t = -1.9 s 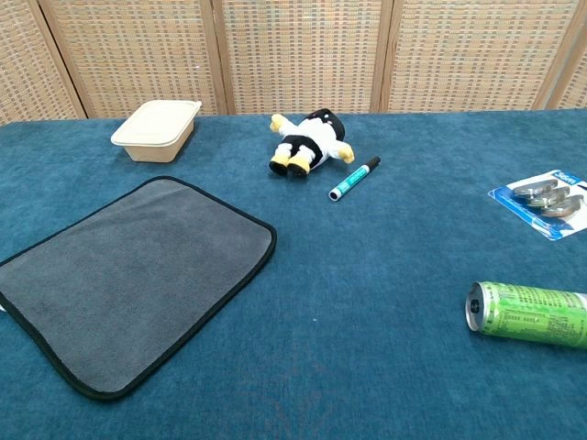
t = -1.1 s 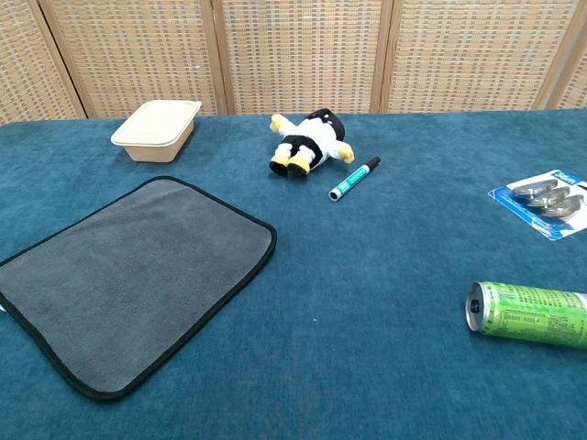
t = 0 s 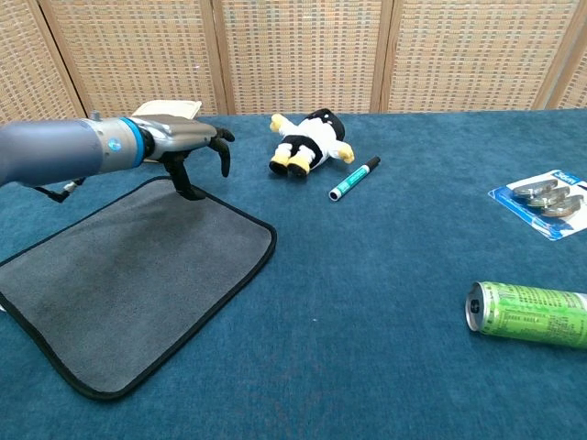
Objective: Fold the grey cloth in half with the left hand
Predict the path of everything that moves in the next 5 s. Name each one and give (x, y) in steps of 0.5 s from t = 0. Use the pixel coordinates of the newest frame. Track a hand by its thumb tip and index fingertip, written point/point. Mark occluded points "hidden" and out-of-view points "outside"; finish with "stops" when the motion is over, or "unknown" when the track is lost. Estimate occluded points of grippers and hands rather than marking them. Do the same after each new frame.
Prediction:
grey and green cloth: (131, 280) (131, 280) (131, 280) (131, 280) (131, 280) (131, 280) (131, 280) (132, 280) (128, 283) (118, 289) (108, 297)
five-fingered robot hand: (203, 197)/(226, 175) (226, 214)/(246, 192) (225, 215)/(241, 197) (217, 216)/(231, 201) (213, 214)/(221, 203) (215, 211)/(218, 203) (217, 211)/(220, 204) (214, 206)/(217, 201) (187, 219)/(190, 213) (134, 240)/(138, 233) (86, 275)/(91, 268)

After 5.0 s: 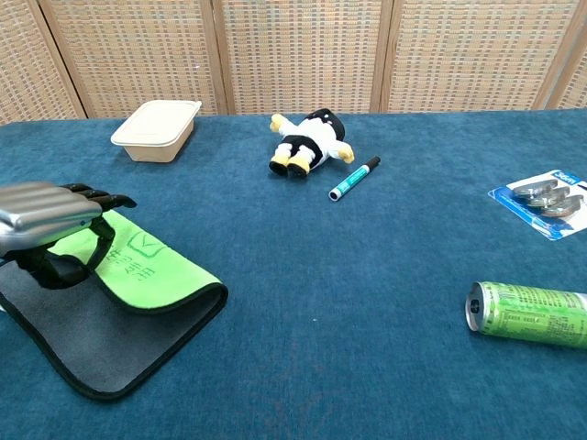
grey and green cloth: (108, 297) (102, 301) (101, 304) stops
five-fingered robot hand: (86, 275)/(91, 268) (58, 300)/(63, 294) (38, 321)/(44, 313) (29, 334)/(39, 324) (29, 335)/(55, 318) (28, 322)/(78, 278) (25, 285)/(88, 212) (33, 263)/(82, 197) (55, 260)/(97, 201) (59, 251)/(97, 195) (41, 229)/(73, 161)

